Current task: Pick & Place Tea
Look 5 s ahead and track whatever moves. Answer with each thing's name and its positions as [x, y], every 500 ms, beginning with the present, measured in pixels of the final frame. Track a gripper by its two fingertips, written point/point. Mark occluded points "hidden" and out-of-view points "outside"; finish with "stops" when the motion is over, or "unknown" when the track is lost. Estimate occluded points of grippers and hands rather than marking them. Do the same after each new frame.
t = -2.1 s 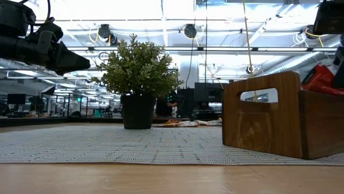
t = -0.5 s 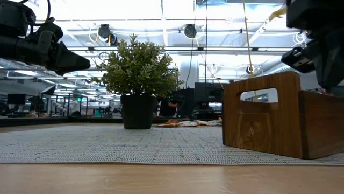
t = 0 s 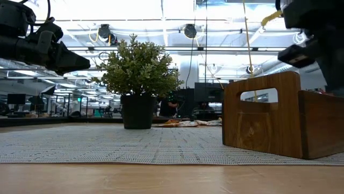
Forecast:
red strawberry tea packet: [324, 101] [322, 101] [324, 102] hidden hidden hidden [332, 96] stops
robot's right gripper: [337, 91]/[337, 91] outside outside [331, 122]/[331, 122] [329, 118]/[329, 118] [320, 94]/[320, 94] [279, 61]/[279, 61] [288, 52]/[286, 53] [328, 64]/[307, 71] [333, 83]/[314, 87] [340, 84]/[325, 87]

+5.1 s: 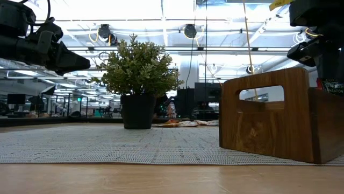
robot's right gripper: [339, 84]/[326, 87] [334, 88]/[333, 88] [315, 87]/[315, 87] [307, 84]/[307, 84] [307, 84]/[302, 84] [273, 61]/[268, 61] [238, 78]/[237, 78] [239, 109]/[239, 106] [248, 124]/[247, 120] [248, 124]/[247, 121] [252, 125]/[252, 122]

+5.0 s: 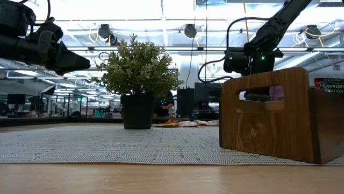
robot's right gripper: [252, 125]/[252, 122] [251, 126]/[251, 124] [250, 125]/[250, 125] [240, 112]/[240, 112] [238, 115]/[240, 114] [248, 129]/[251, 126] [253, 130]/[254, 128] [251, 129]/[251, 129] [241, 93]/[241, 93] [250, 85]/[247, 87] [271, 107]/[276, 106]

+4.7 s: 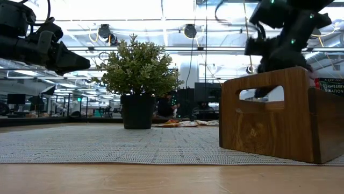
robot's right gripper: [258, 97]/[256, 97] [276, 109]/[285, 110] [284, 124]/[296, 128] [273, 122]/[283, 126] [262, 123]/[271, 127] [256, 121]/[263, 126] [257, 122]/[257, 122] [241, 106]/[241, 106] [236, 89]/[236, 89] [238, 94]/[240, 97] [238, 116]/[241, 113]

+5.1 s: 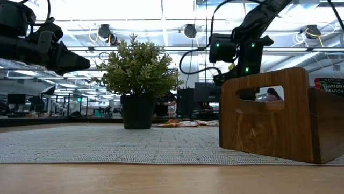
red strawberry tea packet: hidden hidden hidden hidden hidden hidden [288, 46] [333, 36] [327, 52] [322, 66] [323, 70]
robot's right gripper: [240, 121]/[242, 117] [243, 126]/[248, 123] [261, 127]/[266, 122] [270, 132]/[272, 131] [265, 130]/[265, 130] [243, 88]/[243, 88] [289, 30]/[289, 30] outside outside [332, 55]/[330, 57] [337, 55]/[333, 58]

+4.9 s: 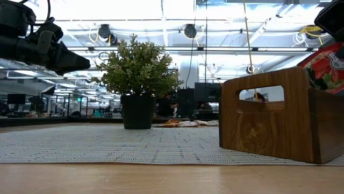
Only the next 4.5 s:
red strawberry tea packet: [322, 69] [324, 73] [315, 77] [320, 89] [320, 89] [320, 89] [320, 89] [320, 89] [319, 88] [314, 82]
robot's right gripper: [334, 56]/[331, 58] [327, 57]/[318, 64] [311, 58]/[300, 67] [294, 64]/[286, 69] outside [270, 33]/[263, 40] [309, 56]/[292, 69] [303, 81]/[289, 89] [308, 83]/[298, 89] [305, 82]/[303, 83]

